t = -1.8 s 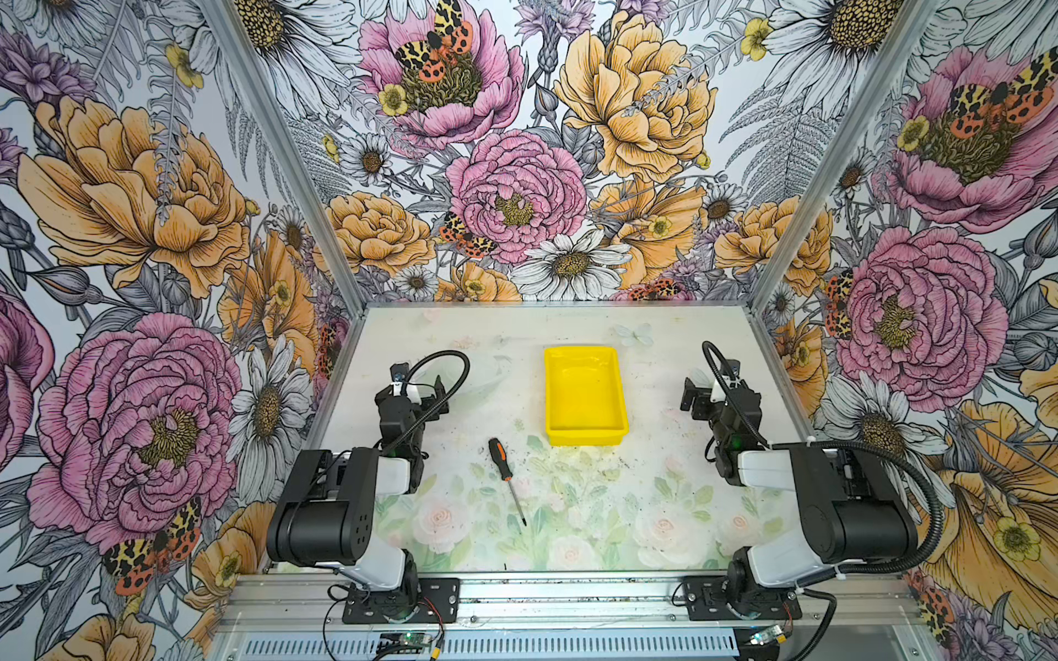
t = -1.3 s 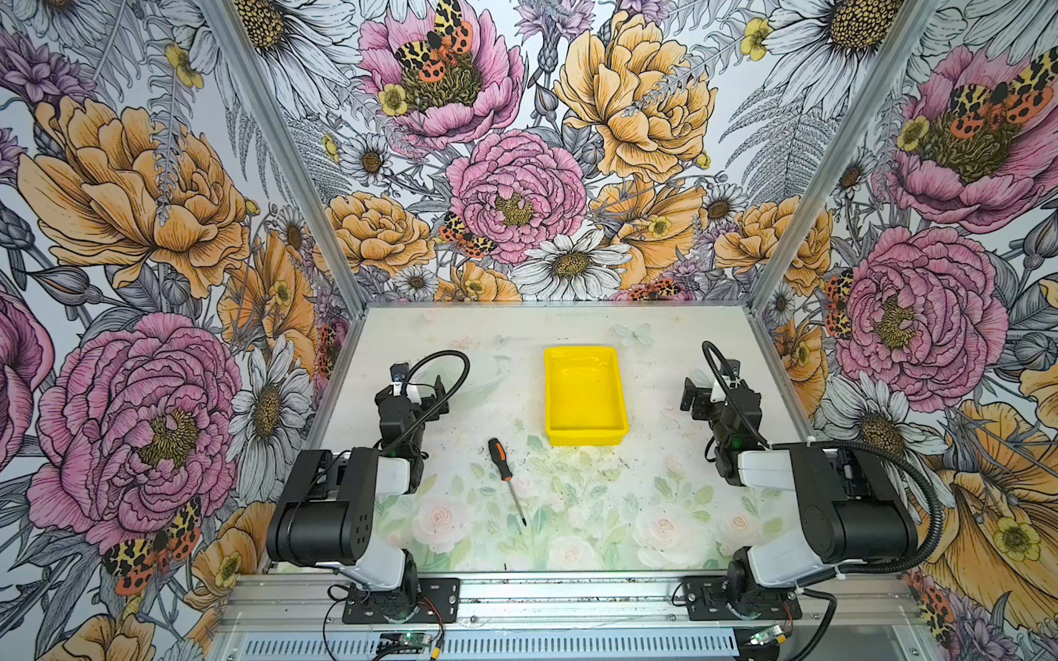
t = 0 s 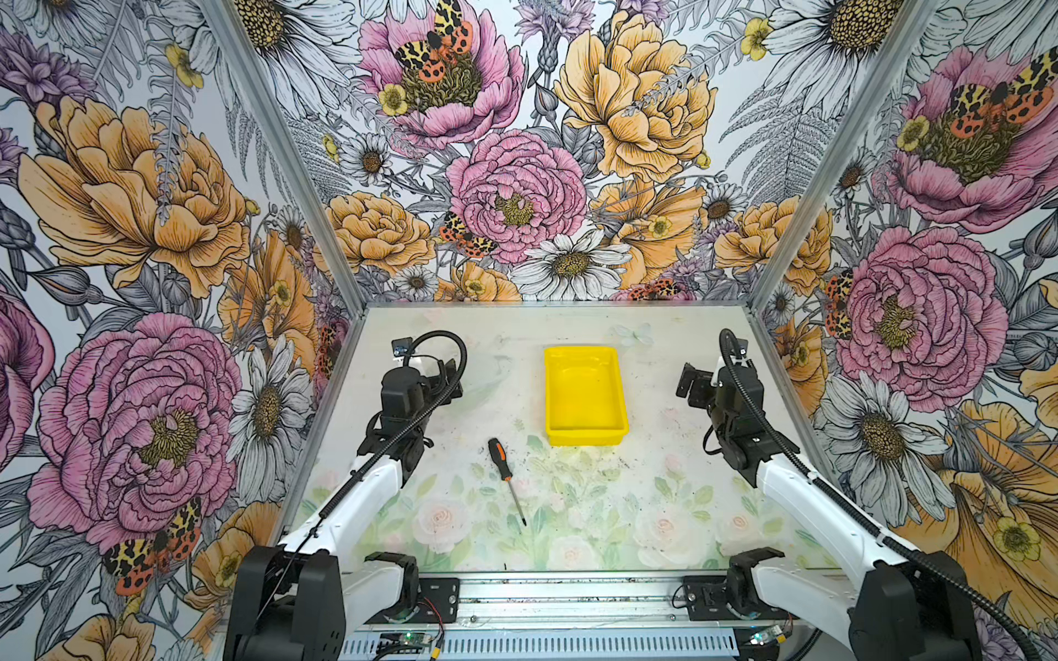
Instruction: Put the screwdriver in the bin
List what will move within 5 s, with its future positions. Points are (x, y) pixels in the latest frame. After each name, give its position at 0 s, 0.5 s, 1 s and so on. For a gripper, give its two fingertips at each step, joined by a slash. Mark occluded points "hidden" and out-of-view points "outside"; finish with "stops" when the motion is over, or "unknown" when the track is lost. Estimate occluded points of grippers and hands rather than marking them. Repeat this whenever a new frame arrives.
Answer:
black and orange screwdriver: (506, 479) (506, 479) (506, 479) (506, 479) (506, 479) (505, 479) (506, 468) (516, 425) (546, 386) (571, 375) (576, 380)
left gripper: (417, 364)/(451, 362) (431, 383)/(465, 381) (453, 413)/(484, 407) (478, 447)/(507, 437) (488, 459)/(513, 452) (492, 462)/(510, 456) (495, 449)/(508, 444) (506, 405)/(519, 402) (538, 367)/(551, 365) (564, 356)/(577, 356) (569, 365)/(582, 364)
right gripper: (684, 365)/(716, 365) (628, 394)/(660, 386) (583, 424)/(614, 411) (572, 447)/(604, 431) (577, 453)/(609, 436) (583, 453)/(614, 435) (586, 449)/(618, 433) (594, 435)/(625, 421) (611, 417)/(644, 407) (623, 408)/(656, 400) (625, 409)/(658, 401)

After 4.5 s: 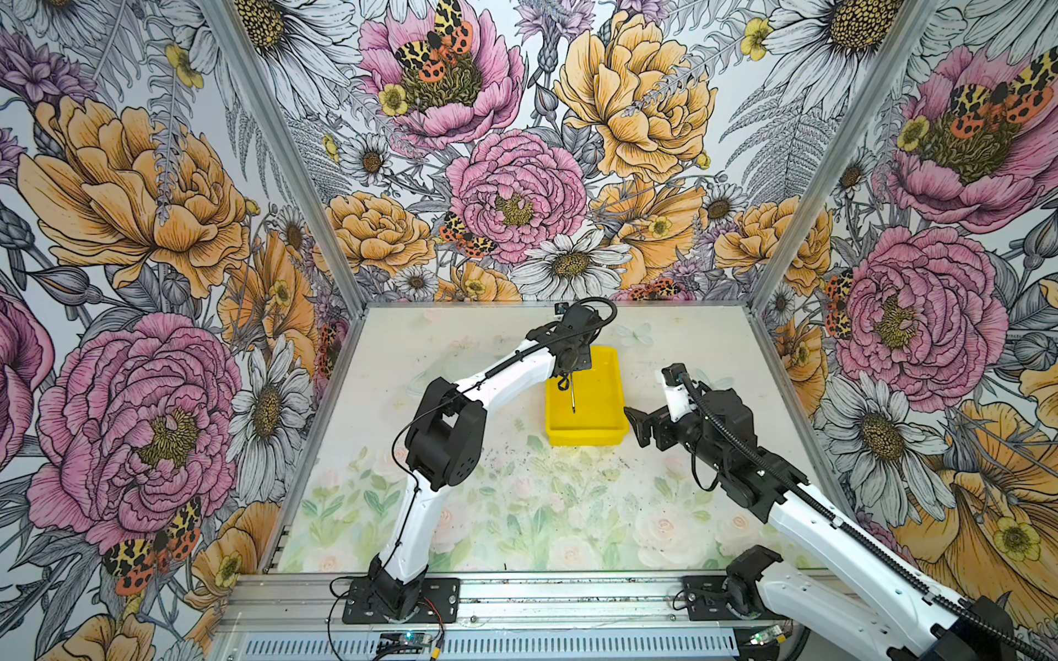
left gripper: (565, 357)/(579, 357) (569, 365)/(582, 364) (572, 372)/(586, 370) (574, 372)/(587, 371) (574, 375)/(587, 374) (573, 378)/(588, 378) (570, 375)/(593, 375) (555, 369)/(586, 369) (507, 375)/(540, 376) (432, 386)/(465, 389) (403, 399)/(437, 403)
right gripper: (623, 408)/(656, 400) (625, 409)/(658, 401) (627, 410)/(660, 402) (628, 410)/(661, 402) (628, 409)/(661, 402) (628, 408)/(661, 402) (632, 406)/(665, 400) (639, 403)/(672, 398) (645, 403)/(678, 399) (671, 399)/(704, 400) (713, 406)/(745, 410)

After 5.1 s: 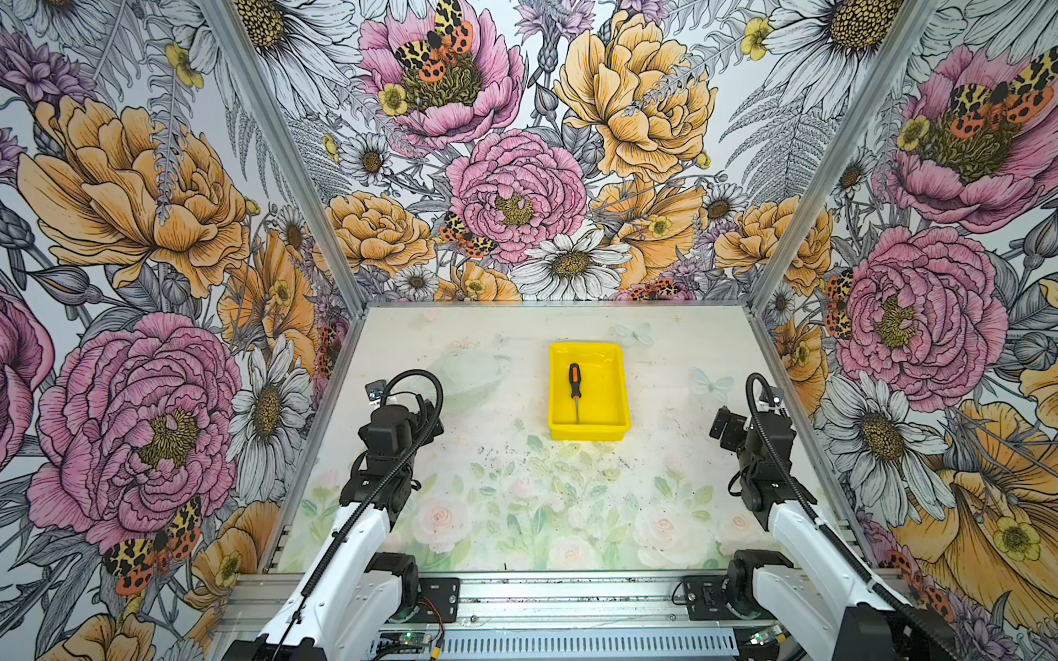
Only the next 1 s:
right gripper: (721, 408)/(752, 413) (714, 400)/(746, 407) (707, 383)/(739, 389)

